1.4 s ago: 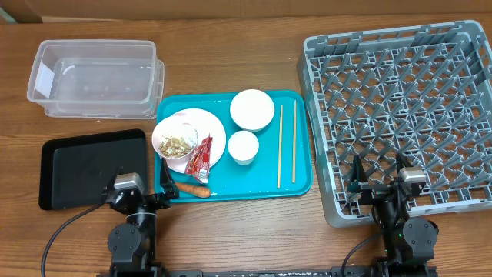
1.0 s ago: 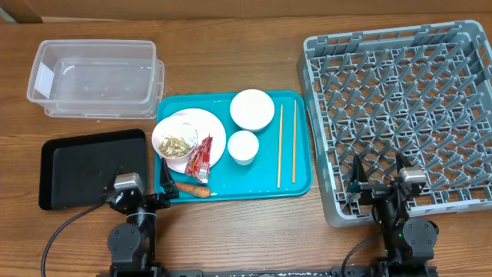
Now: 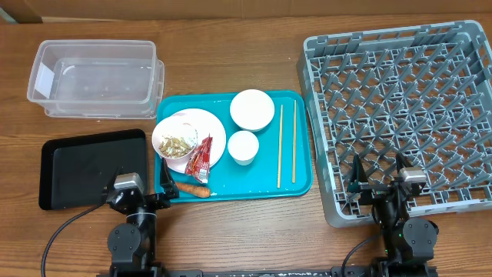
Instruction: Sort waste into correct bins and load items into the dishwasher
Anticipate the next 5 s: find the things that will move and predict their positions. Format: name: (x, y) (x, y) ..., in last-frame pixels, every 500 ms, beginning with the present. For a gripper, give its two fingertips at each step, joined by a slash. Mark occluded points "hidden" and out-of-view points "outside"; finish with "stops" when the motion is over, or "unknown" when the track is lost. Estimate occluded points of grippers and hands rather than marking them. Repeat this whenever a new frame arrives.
crumpled white napkin: (182, 133) (182, 133) (182, 133) (182, 133) hidden hidden hidden hidden hidden (118, 102) (118, 102)
robot's left gripper: (123, 166)/(163, 159) (117, 163)/(159, 155) (132, 140)/(173, 134) (161, 140)/(194, 133) (179, 145)/(200, 143) (188, 143)/(188, 143) (165, 99)/(165, 99) (114, 75)/(124, 73) (156, 109)/(180, 105) (182, 165)/(209, 164) (196, 173)/(197, 173)
robot's right gripper: (356, 156)/(396, 154) (374, 147)/(416, 151) (365, 134)/(407, 140) (357, 137)/(397, 143) (357, 137)/(397, 143) (357, 137)/(397, 143) (357, 137)/(398, 143) (357, 138)/(398, 145) (357, 141)/(398, 147) (357, 149)/(398, 156) (357, 150)/(398, 156)

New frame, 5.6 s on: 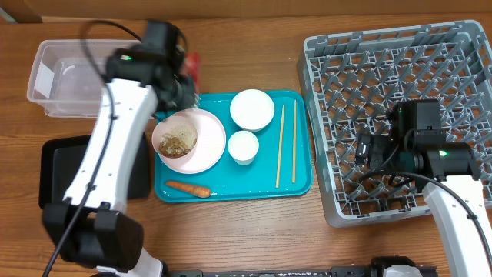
red wrapper: (191, 72) (114, 38) (141, 80) hidden (141, 80) (141, 80) hidden (141, 80) (141, 80) (141, 80) hidden
white cup: (243, 148) (243, 148) (243, 148) (243, 148) (243, 148) (248, 151) (275, 82) (302, 94) (314, 104) (314, 104) (352, 115)
robot's left gripper: (182, 104)/(182, 104) (119, 76)/(120, 75) (132, 91)/(157, 83) (205, 121)/(232, 121) (226, 141)/(242, 142) (237, 149)/(237, 149) (265, 85)/(265, 85) (293, 97)/(293, 97) (304, 104)/(304, 104) (304, 102)/(304, 102) (272, 113)/(283, 113)
robot's right gripper: (358, 150)/(399, 156) (359, 150)/(400, 156) (359, 151)/(400, 157) (359, 151)/(400, 157) (359, 151)/(400, 157) (367, 146)/(409, 157) (340, 105)/(362, 93) (314, 115)/(323, 94) (314, 116)/(320, 96) (315, 114)/(320, 100) (322, 112)/(336, 107)

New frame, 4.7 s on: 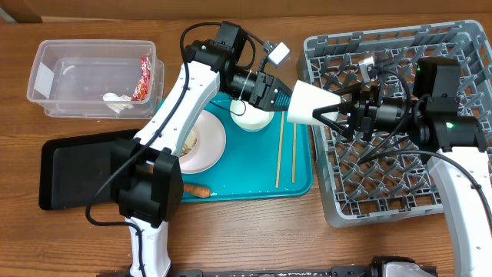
white cup: (313, 104) (386, 124) (458, 144) (462, 154) (454, 162) stops
white bowl: (252, 110) (252, 110) (252, 110) (252, 110) (252, 110) (252, 110) (255, 104) (258, 100) hidden hidden hidden
robot's left gripper: (303, 104)/(304, 103) (233, 107)/(247, 106) (204, 89)/(220, 87) (203, 89)/(222, 87) (197, 88)/(219, 86) (154, 108)/(178, 99) (147, 108)/(171, 98) (147, 108)/(171, 99) (147, 107)/(172, 97) (148, 103)/(174, 92) (149, 100)/(174, 90)
robot's right gripper: (315, 114)/(320, 101) (362, 112)/(384, 115) (470, 133)/outside (458, 139)/(487, 165) (427, 80)/(455, 100) (278, 78)/(311, 75) (266, 113)/(277, 112) (309, 62)/(309, 62) outside outside outside

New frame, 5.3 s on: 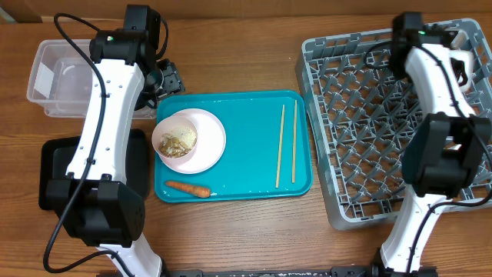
white bowl: (457, 70) (441, 74) (437, 76) stops
wooden chopstick: (280, 146) (280, 146) (280, 146) (280, 146) (280, 146) (281, 146) (287, 131) (319, 119) (336, 142) stops
robot's right gripper: (443, 81)/(467, 84) (395, 71)/(434, 82) (285, 109)/(317, 109) (263, 156)/(287, 153) (277, 163)/(289, 162) (279, 171)/(282, 171) (287, 150)/(287, 150) (337, 138)/(337, 138) (327, 129)/(343, 127) (286, 132)/(304, 130) (288, 159)/(304, 158)

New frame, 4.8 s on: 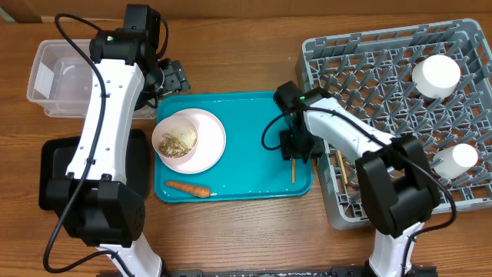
wooden chopstick: (294, 142) (294, 142) (292, 112) (330, 127) (335, 139) stops
pink bowl: (175, 138) (175, 138) (175, 138) (175, 138) (175, 138) (175, 138) (175, 138) (180, 141) (172, 136) (148, 141) (127, 153)
rice and food scraps: (177, 143) (177, 143) (177, 143) (177, 143) (177, 143) (177, 143) (177, 143) (182, 147) (174, 141) (146, 146) (120, 165)
robot's left gripper: (147, 102)/(181, 88) (147, 102)/(181, 88) (147, 102)/(181, 88) (147, 102)/(181, 88) (149, 102)/(184, 88) (181, 114)/(219, 104) (188, 132)/(218, 125) (204, 140)/(206, 140) (199, 134)/(199, 134) (160, 125)/(161, 125) (125, 142)/(125, 142)
robot's right gripper: (290, 158)/(307, 157) (292, 160)/(296, 160) (296, 125)/(297, 125) (342, 138)/(344, 138) (345, 114)/(369, 114) (413, 63)/(453, 77) (406, 65)/(442, 79) (405, 65)/(440, 78) (405, 67)/(439, 80) (403, 75)/(436, 87) (401, 83)/(434, 96)

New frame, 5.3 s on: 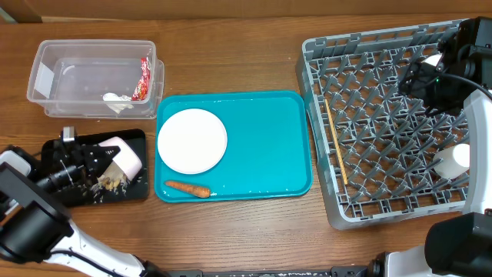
pink bowl: (120, 158) (120, 155) (119, 149) (128, 130) (137, 111) (152, 98) (189, 108) (226, 119) (256, 128) (258, 132) (260, 135)
robot's left gripper: (121, 148)/(121, 148) (121, 147)/(121, 147) (118, 144)/(118, 144) (116, 137)/(116, 137) (116, 124)/(116, 124) (167, 83)/(167, 83) (267, 109)/(268, 109) (271, 136)/(279, 139) (227, 91)/(254, 94) (136, 94)/(169, 79) (133, 98)/(166, 82)
robot's right gripper: (401, 87)/(433, 99) (401, 89)/(432, 101) (401, 89)/(432, 101) (400, 90)/(432, 102) (401, 93)/(433, 105) (401, 94)/(434, 106) (401, 93)/(434, 105) (401, 92)/(434, 104) (347, 64)/(378, 68) (269, 113)/(296, 109) (278, 133)/(279, 133)

